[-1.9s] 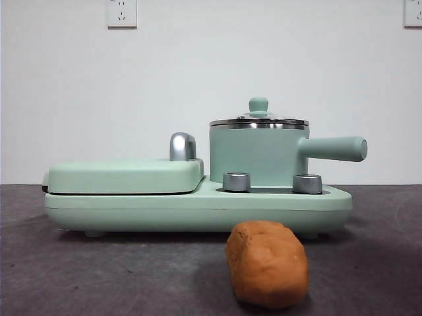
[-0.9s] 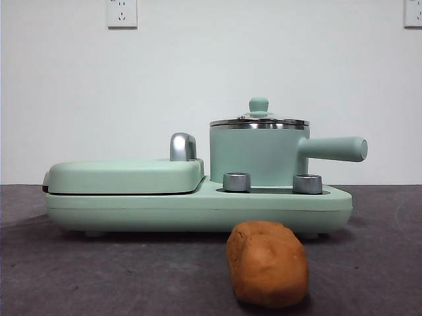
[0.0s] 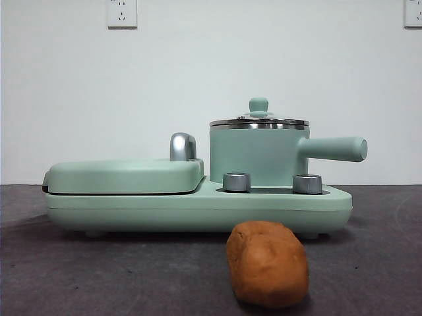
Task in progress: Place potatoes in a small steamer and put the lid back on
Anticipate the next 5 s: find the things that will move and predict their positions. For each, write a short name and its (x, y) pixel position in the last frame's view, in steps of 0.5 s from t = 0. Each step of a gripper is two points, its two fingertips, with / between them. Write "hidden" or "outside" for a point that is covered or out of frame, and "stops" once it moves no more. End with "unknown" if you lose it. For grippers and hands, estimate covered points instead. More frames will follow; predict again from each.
left gripper: outside outside outside (208, 47)/(253, 6) (219, 67)/(265, 42) (231, 92)/(277, 79) (235, 103)/(281, 92) (238, 104)/(284, 94) (247, 110)/(290, 106) (254, 110)/(275, 108) (255, 108)/(272, 107)

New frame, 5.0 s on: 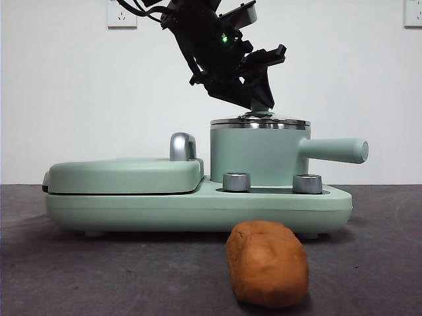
glass lid with green knob: (260, 116) (260, 95) (223, 64) (175, 55) (128, 59) (107, 61) (104, 61) (104, 61) (104, 61) (105, 61) (109, 61)
orange-brown potato: (268, 264) (268, 264) (268, 264) (268, 264) (268, 264) (268, 264) (258, 227) (255, 133) (261, 120) hidden hidden
left gripper: (255, 109)/(272, 108) (255, 84)/(273, 82) (219, 49)/(237, 47) (171, 39)/(190, 37) (125, 43)/(143, 43) (104, 46)/(123, 46) (101, 47)/(120, 47) (101, 47)/(120, 47) (101, 47)/(121, 47) (102, 47)/(121, 47) (106, 45)/(124, 45)
right gripper: outside outside outside (288, 70)/(366, 116) (245, 165)/(333, 189) (222, 238)/(300, 239) (220, 225)/(283, 213) (231, 136)/(276, 130) (243, 120)/(274, 119) (250, 136)/(279, 135) (251, 44)/(293, 57)

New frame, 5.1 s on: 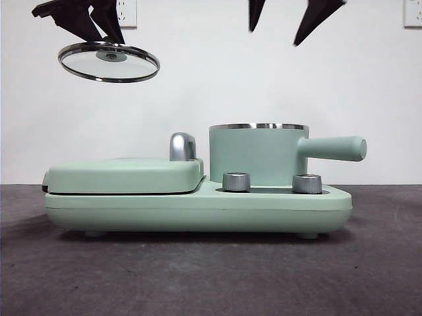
glass lid with green knob: (109, 61) (145, 56) (223, 81) (256, 96) (259, 111) (260, 117) stops
left gripper: (106, 45)/(125, 45) (140, 37)/(159, 37) (218, 66)/(236, 65) (251, 87)/(268, 84) (254, 103)/(271, 101) (250, 106)/(278, 103) outside outside outside outside outside
right gripper: (251, 31)/(295, 45) (333, 28)/(387, 41) outside outside outside outside outside outside outside outside outside

